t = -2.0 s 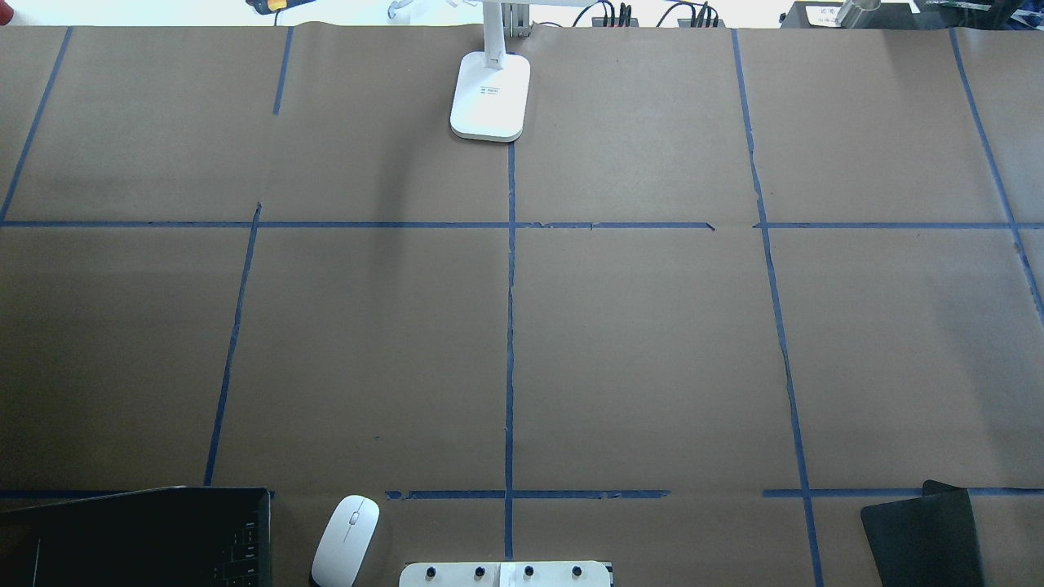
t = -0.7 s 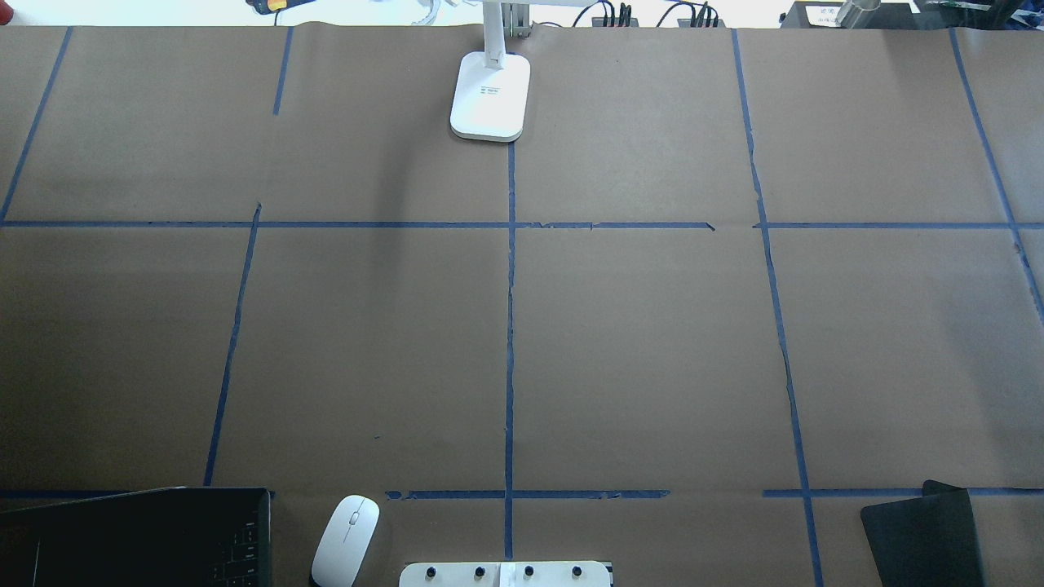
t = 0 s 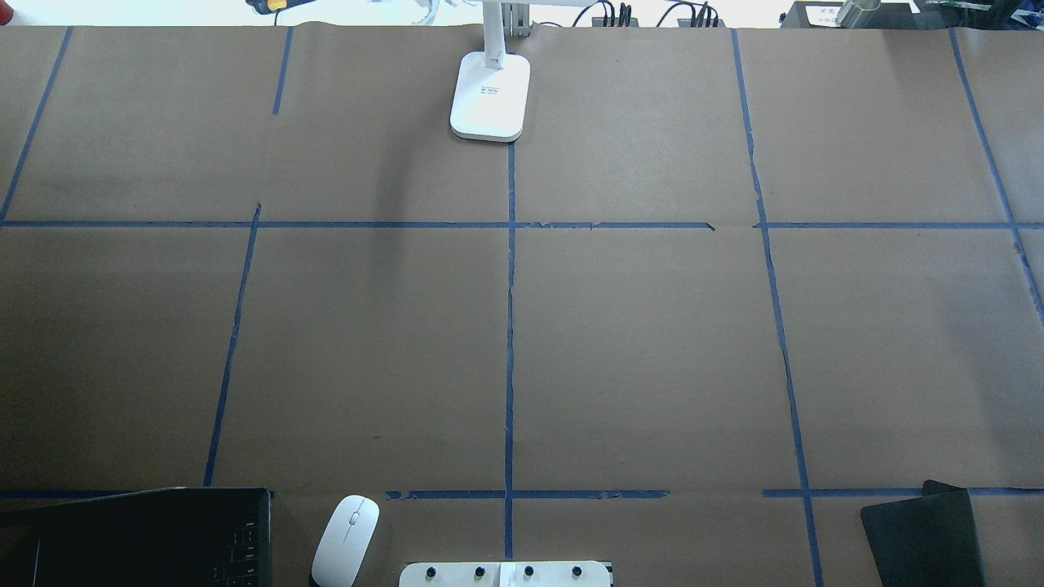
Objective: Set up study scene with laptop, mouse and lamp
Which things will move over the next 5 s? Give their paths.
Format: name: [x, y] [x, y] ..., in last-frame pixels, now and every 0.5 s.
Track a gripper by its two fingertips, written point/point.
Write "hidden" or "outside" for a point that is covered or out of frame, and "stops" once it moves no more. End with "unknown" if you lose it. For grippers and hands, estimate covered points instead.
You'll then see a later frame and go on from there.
grey laptop: [144, 545] [144, 545] [144, 545] [144, 545] [144, 545] [144, 545] [144, 545] [144, 545] [144, 548] [161, 509] [195, 424]
robot's left gripper: outside outside/[9, 324] outside/[26, 375] outside/[13, 394] outside/[4, 432] outside/[45, 464] [25, 567]/[74, 476] [50, 564]/[84, 483] [67, 523]/[73, 505] [68, 460]/[70, 454] [138, 336]/[139, 331]

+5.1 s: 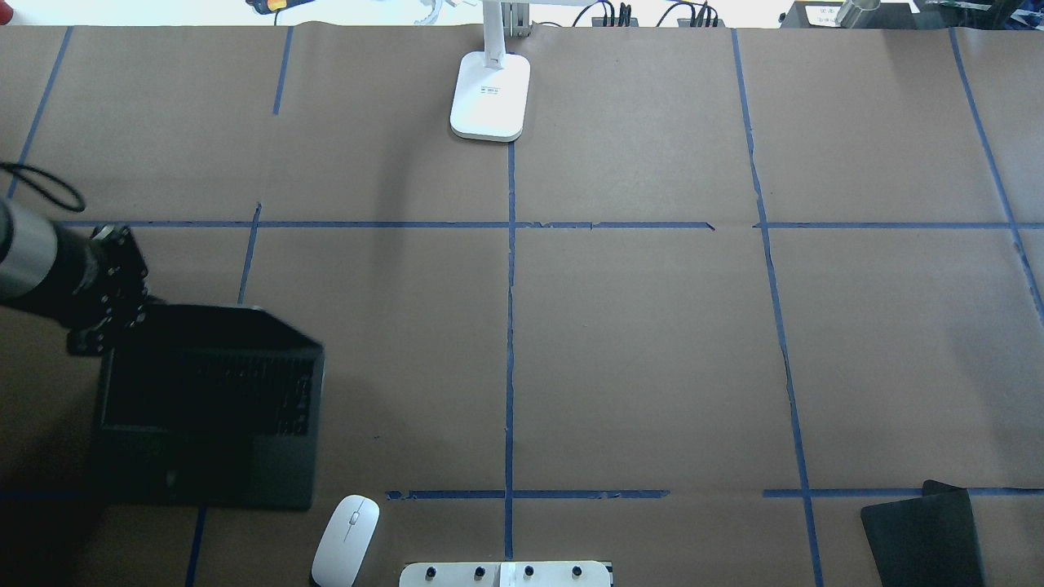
grey laptop: [202, 406] [310, 303] [406, 259] [463, 254] [478, 252] [478, 249] stops
robot's left gripper: [164, 307]/[165, 302] [299, 204]/[299, 200] [413, 163]/[413, 158] [486, 172]/[486, 167] [497, 171]/[497, 167] [497, 167]/[496, 163] [490, 167]/[490, 161] [483, 167]/[485, 126] [456, 194]/[462, 125] [411, 227]/[427, 154] [399, 238]/[428, 166]
robot's right gripper: outside outside outside outside outside outside outside outside outside [1028, 348]/outside [982, 415]/[1042, 435]

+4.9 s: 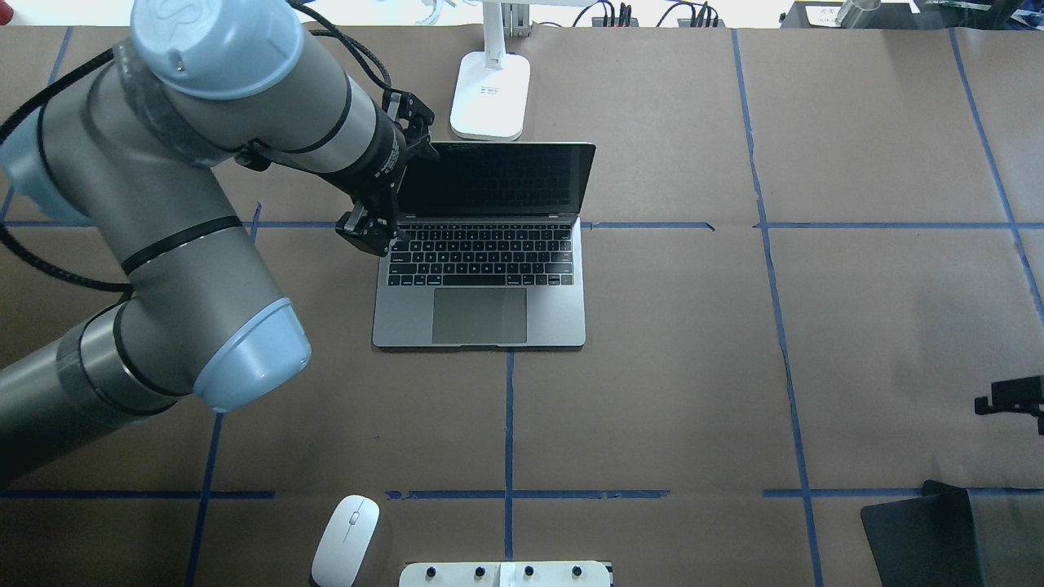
black mouse pad: [927, 541] [927, 541] [927, 541] [927, 541] [918, 544] [908, 545] [853, 515] [753, 394] [688, 293] [668, 258] [667, 254]
robot's left gripper: [402, 236]/[428, 163] [352, 259]/[400, 194] [341, 263]/[393, 201] [340, 263]/[392, 200] [340, 263]/[392, 201] [339, 264]/[391, 201] [335, 265]/[387, 202] [315, 276]/[367, 214] [305, 287]/[358, 226] [306, 299]/[359, 239] [305, 317]/[359, 259]
robot's right gripper: [981, 405]/[1040, 424] [973, 457]/[1036, 477] [936, 487]/[997, 505] [932, 501]/[983, 515] [935, 505]/[959, 511] [936, 508]/[937, 508] [880, 460]/[881, 461] [789, 343]/[790, 343] [723, 241]/[724, 241] [701, 208]/[702, 208] [691, 196]/[711, 206]

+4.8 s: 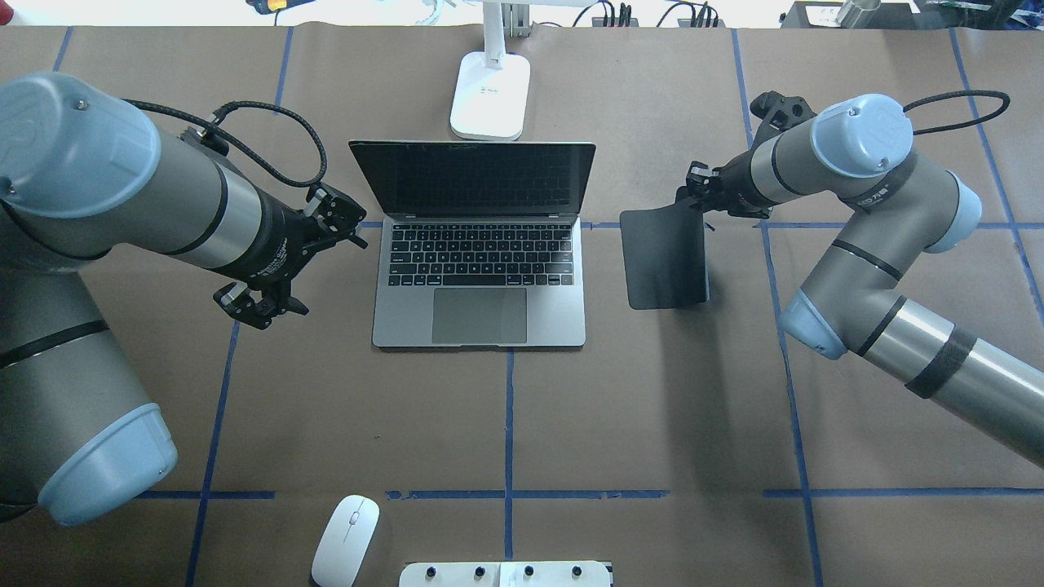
robot's left gripper: [305, 305]/[358, 246] [315, 341]/[371, 287] [305, 368]/[372, 330] [254, 440]/[332, 436] [274, 509]/[350, 514] [282, 519]/[349, 549] [285, 517]/[347, 552] [302, 523]/[362, 555] [313, 522]/[372, 551] [318, 523]/[375, 551] [323, 524]/[371, 548]
robot's right gripper: [695, 203]/[701, 206] [704, 174]/[745, 196] [770, 143]/[821, 169] [832, 151]/[884, 173] [854, 165]/[906, 186] [867, 172]/[919, 193] [871, 178]/[924, 199] stops

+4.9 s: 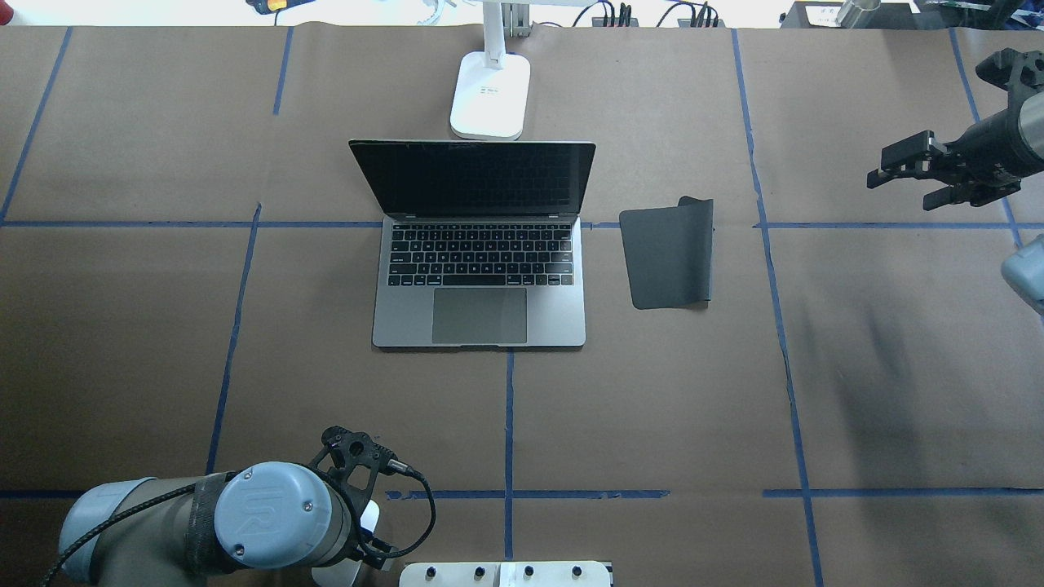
white computer mouse: [346, 541] [351, 532] [416, 480] [505, 424] [602, 367] [669, 314] [685, 292] [680, 272] [675, 261] stops
robot's left gripper: [322, 524]/[372, 549] [335, 517]/[375, 535] [402, 463]/[443, 480] [502, 403]/[544, 415] [609, 341]/[652, 348] [653, 306]/[694, 309] [663, 292]/[703, 293] [665, 261]/[705, 260] [656, 255]/[695, 254] [651, 252]/[707, 251] [666, 243]/[728, 238]
robot's right gripper: [870, 185]/[923, 205] [873, 187]/[926, 207] [878, 188]/[931, 208] [883, 189]/[937, 209] [890, 194]/[943, 215] stops

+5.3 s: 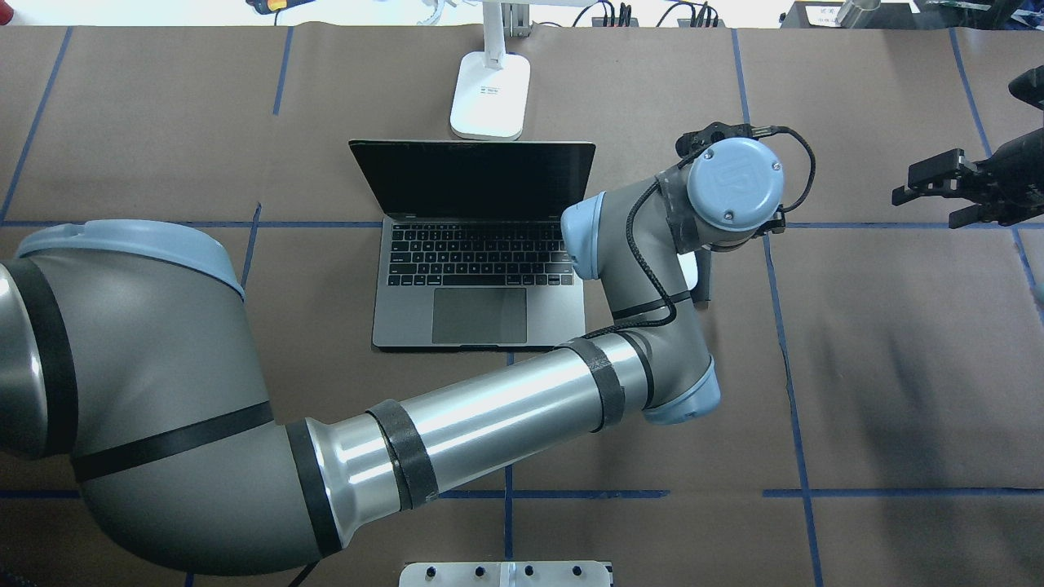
robot's left gripper: [684, 241]/[749, 234] [665, 248]/[734, 241] [550, 251]/[619, 249] [385, 225]/[448, 234] [188, 179]/[243, 204] outside/[15, 165] outside outside outside outside outside
robot's right gripper: [895, 200]/[949, 221] [920, 197]/[975, 220] [965, 204]/[1021, 224] [1029, 226]/outside outside outside outside outside outside outside outside

